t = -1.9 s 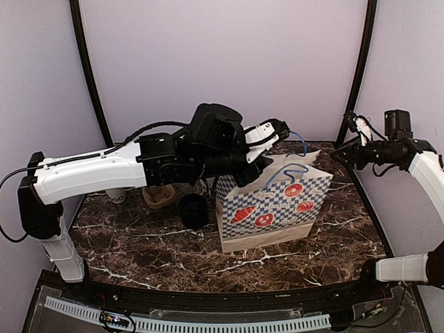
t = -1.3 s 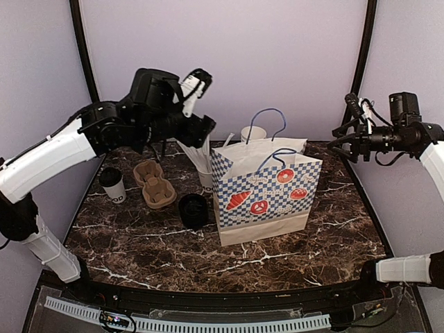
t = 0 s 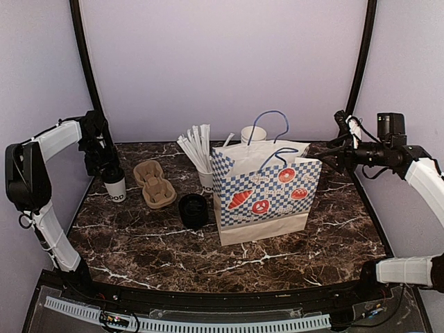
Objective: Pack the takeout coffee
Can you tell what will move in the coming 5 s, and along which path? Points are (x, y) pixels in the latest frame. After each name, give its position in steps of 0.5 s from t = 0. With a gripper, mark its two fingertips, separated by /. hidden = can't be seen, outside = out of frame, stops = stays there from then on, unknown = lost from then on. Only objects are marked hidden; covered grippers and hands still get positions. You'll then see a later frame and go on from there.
blue checkered paper bag: (265, 192) (265, 192) (264, 192) (265, 192) (265, 192) (265, 192) (265, 192) (265, 193) (264, 194) (268, 197) (269, 204)
white coffee cup with black lid: (114, 185) (113, 186) (113, 186) (114, 186) (115, 186) (125, 159) (149, 131) (182, 127) (216, 131) (245, 161) (257, 188)
robot's left gripper: (100, 175)/(118, 168) (96, 168)/(115, 159) (101, 175)/(120, 167) (100, 179)/(119, 171) (102, 179)/(119, 172) (108, 156)/(127, 151) (128, 122)/(142, 118) (150, 111)/(158, 111) (183, 103)/(191, 108) (230, 142)/(242, 163) (250, 164)/(262, 192)
robot's right gripper: (319, 157)/(327, 145) (318, 157)/(327, 146) (318, 159)/(326, 147) (318, 162)/(326, 151) (318, 163)/(325, 152) (323, 122)/(329, 108) (280, 139)/(284, 125) (269, 144)/(270, 139) (275, 145)/(275, 145) (283, 155)/(284, 155) (289, 160)/(289, 159)

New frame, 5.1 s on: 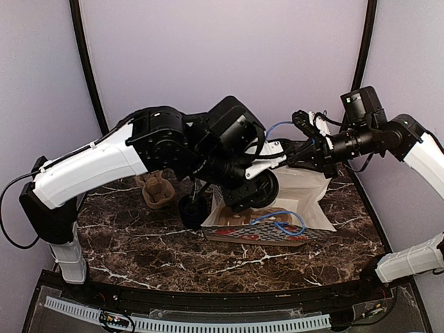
blue checkered paper bag: (268, 205) (269, 223) (270, 242) (270, 250) (267, 245) (266, 237) (268, 240) (270, 244) (273, 248) (277, 245) (282, 241)
brown cardboard cup carrier: (257, 219) (257, 225) (258, 231) (259, 237) (257, 234) (254, 230) (255, 232) (258, 235) (263, 238) (265, 237) (278, 239)
robot's left gripper: (253, 171)/(264, 199) (257, 199)/(262, 230) (265, 230)/(263, 261) (259, 234)/(257, 264) (244, 222)/(244, 251) (239, 220)/(244, 248) (239, 221)/(247, 249) (244, 228)/(251, 257) (247, 231)/(254, 259) (254, 229)/(261, 256) (264, 230)/(270, 259)
robot's right gripper: (289, 163)/(289, 163) (285, 174)/(285, 174) (294, 194)/(288, 169) (335, 182)/(319, 143) (326, 194)/(312, 159) (327, 214)/(314, 192) (315, 215)/(306, 195) (306, 211)/(296, 183) (308, 233)/(296, 213) (299, 214)/(299, 212) (294, 197)/(294, 196)

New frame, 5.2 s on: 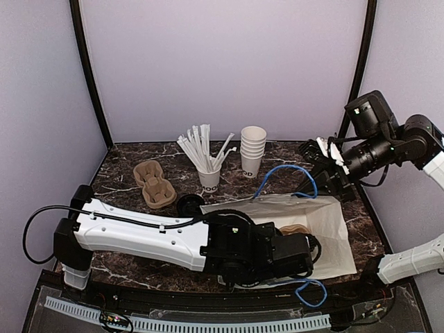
blue checkered paper bag: (281, 239) (284, 241) (282, 241) (280, 239) (277, 238) (275, 243) (275, 242) (275, 231) (273, 228) (276, 227) (279, 226)
white coffee cup with black lid: hidden hidden hidden hidden hidden hidden (278, 246) (274, 228) (270, 221) hidden hidden
brown cardboard cup carrier: (278, 239) hidden hidden hidden hidden hidden (267, 246) (263, 230) (262, 225) hidden hidden
robot's left gripper: (266, 232)/(271, 260) (267, 231)/(273, 259) (275, 222)/(284, 250) (283, 230)/(289, 258) (282, 239)/(287, 266) (276, 247)/(279, 274) (276, 245)/(280, 272) (269, 217)/(278, 242) (268, 216)/(278, 240) (274, 213)/(284, 237) (277, 211)/(288, 235)
robot's right gripper: (297, 194)/(297, 193) (297, 203)/(297, 203) (296, 200)/(296, 200) (294, 193)/(293, 190) (326, 192)/(311, 149) (314, 197)/(306, 161) (300, 190)/(300, 189) (300, 173)/(300, 172) (298, 184)/(298, 184) (299, 190)/(299, 190) (299, 194)/(299, 193)

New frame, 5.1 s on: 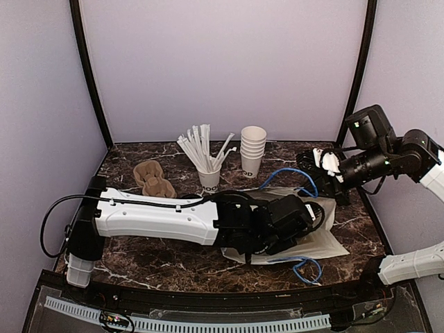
blue checkered paper bag: (280, 225) (280, 228) (280, 229) (280, 229) (280, 239) (277, 241) (275, 237) (276, 227) (280, 220) (288, 211) (283, 187)
white coffee cup with black lid: hidden hidden hidden hidden hidden hidden hidden hidden hidden (312, 187) (295, 160)
brown cardboard cup carrier: hidden hidden hidden hidden (271, 237) (268, 235) (265, 228) (269, 232) (274, 235) hidden (277, 196)
robot's left gripper: (276, 210)/(287, 234) (278, 215)/(284, 242) (289, 223)/(292, 249) (290, 222)/(293, 248) (287, 234)/(292, 259) (280, 231)/(289, 255) (276, 221)/(286, 245) (279, 209)/(291, 234) (273, 218)/(283, 244) (290, 186)/(307, 214) (277, 155)/(300, 183)
robot's right gripper: (299, 193)/(299, 193) (300, 188)/(300, 187) (300, 189)/(300, 188) (313, 189)/(308, 153) (338, 179)/(336, 140) (329, 187)/(328, 151) (313, 199)/(312, 170) (306, 181)/(306, 179) (316, 172)/(316, 171) (323, 173)/(323, 173) (322, 182)/(326, 162)

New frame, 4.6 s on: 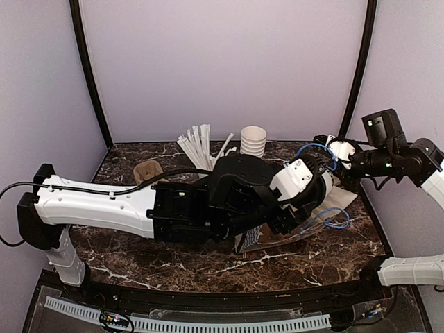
blue checkered paper bag: (290, 209) (282, 181) (274, 169) (271, 169) (270, 169) (270, 169) (285, 183) (287, 195) stops
white coffee cup with black lid: (312, 187) (291, 153) (268, 145) (196, 159) (147, 226) (158, 232) (162, 228) (177, 242) (189, 257) stops
robot's left gripper: (293, 174)/(313, 202) (269, 146)/(294, 172) (250, 140)/(277, 166) (175, 149)/(200, 161) (134, 213)/(157, 217) (145, 219)/(167, 223) (144, 210)/(173, 216) (148, 185)/(179, 191) (174, 160)/(201, 170) (237, 143)/(260, 150) (244, 162)/(263, 169)
robot's right gripper: (324, 169)/(324, 169) (320, 192)/(324, 171) (315, 193)/(318, 169) (294, 157)/(301, 134) (278, 151)/(282, 134) (279, 149)/(279, 149) (288, 148)/(288, 147) (293, 152)/(293, 151) (289, 184)/(287, 173) (321, 139)/(326, 116) (316, 166)/(321, 156)

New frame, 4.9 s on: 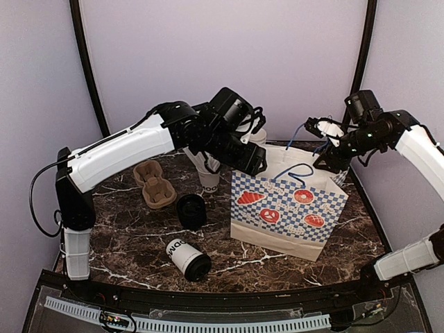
blue checkered paper bag: (286, 200) (288, 185) (289, 169) (285, 167) (262, 192) stops
white coffee cup with black lid: (189, 259) (189, 259) (189, 259) (189, 259) (189, 259) (189, 259) (189, 259) (189, 259) (189, 259) (188, 259) (190, 222)
robot's left gripper: (245, 161)/(265, 168) (250, 158)/(251, 158) (248, 126)/(249, 126) (249, 128)/(249, 128) (221, 136)/(251, 137) (196, 179)/(219, 201) (191, 258)/(205, 269) (190, 260)/(199, 265) (188, 258)/(195, 261) (193, 260)/(196, 261) (188, 226)/(191, 227)
robot's right gripper: (315, 165)/(322, 152) (316, 149)/(316, 148) (322, 115)/(323, 114) (317, 127)/(317, 127) (304, 147)/(314, 133) (321, 144)/(332, 124) (316, 151)/(325, 133) (316, 152)/(325, 135) (317, 152)/(325, 134) (317, 153)/(325, 136) (318, 143)/(320, 122)

